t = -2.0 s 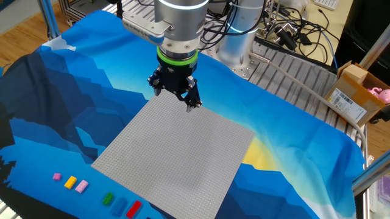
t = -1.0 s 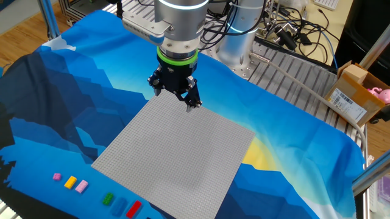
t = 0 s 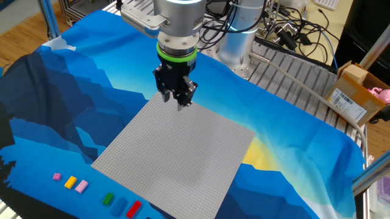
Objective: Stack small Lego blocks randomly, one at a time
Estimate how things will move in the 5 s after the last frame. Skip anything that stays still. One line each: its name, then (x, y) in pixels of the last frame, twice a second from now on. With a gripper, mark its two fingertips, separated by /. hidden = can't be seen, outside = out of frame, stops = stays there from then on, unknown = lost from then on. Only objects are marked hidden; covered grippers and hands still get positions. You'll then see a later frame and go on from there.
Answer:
gripper: (180, 108)/(168, 100) (174, 105)/(173, 104) stops

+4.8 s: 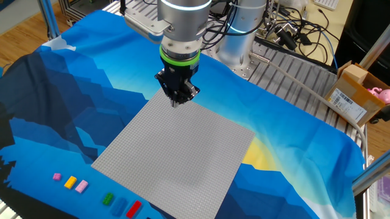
gripper: (177, 104)/(177, 104) (176, 104)/(176, 104) (176, 105)/(176, 105) (176, 105)/(176, 105) (176, 105)/(176, 105) (176, 104)/(176, 104) (162, 124)/(162, 124) (149, 136)/(149, 136) (131, 157)/(131, 157) (127, 160)/(127, 160) (127, 161)/(127, 161)

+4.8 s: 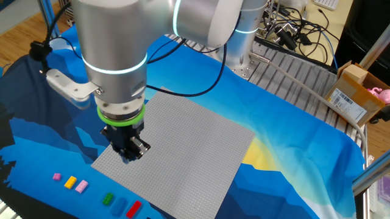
gripper: (127, 161)/(127, 161) (128, 160)/(128, 160) (119, 186)/(119, 186) (114, 198)/(114, 198) (119, 199)/(114, 194) (119, 199)/(114, 194) (120, 197)/(114, 192) (120, 197)/(114, 193) (121, 206)/(115, 201) (123, 215)/(118, 211) outside/(121, 215)

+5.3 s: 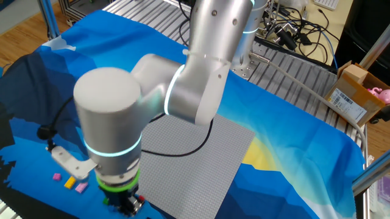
blue Lego brick: (116, 206) (116, 206) (116, 206) (116, 206) (116, 206) (116, 206) (116, 206) (116, 206) (116, 206) (120, 200) (121, 196)
gripper: (128, 214)/(122, 210) (127, 216)/(121, 212) (128, 210)/(122, 206) (120, 207)/(114, 203) (115, 205)/(110, 201) (114, 207)/(109, 203) (116, 207)/(111, 203) (117, 207)/(112, 203) (118, 207)/(112, 203) (121, 203)/(117, 200) (127, 188)/(124, 185)

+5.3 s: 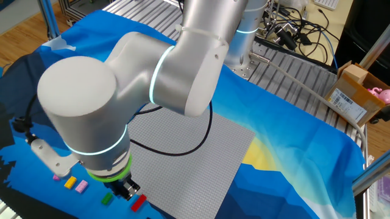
blue Lego brick: (120, 195) (121, 192) (121, 192) (121, 193) (132, 181) (142, 173) (145, 172) stops
gripper: (124, 193)/(121, 190) (126, 190)/(122, 187) (125, 190)/(122, 187) (125, 192)/(121, 189) (135, 182)/(131, 179) (144, 173)/(141, 171) (149, 171)/(146, 168) stops

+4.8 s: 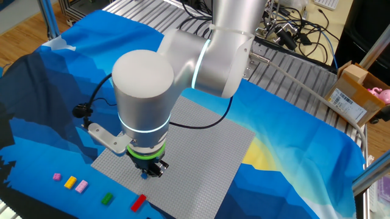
gripper: (149, 173)/(146, 171) (149, 173)/(146, 171) (151, 175)/(144, 170) (157, 172)/(148, 165) (151, 170)/(151, 169) (150, 170)/(150, 170) (150, 167)/(150, 167) (146, 166)/(146, 166) stops

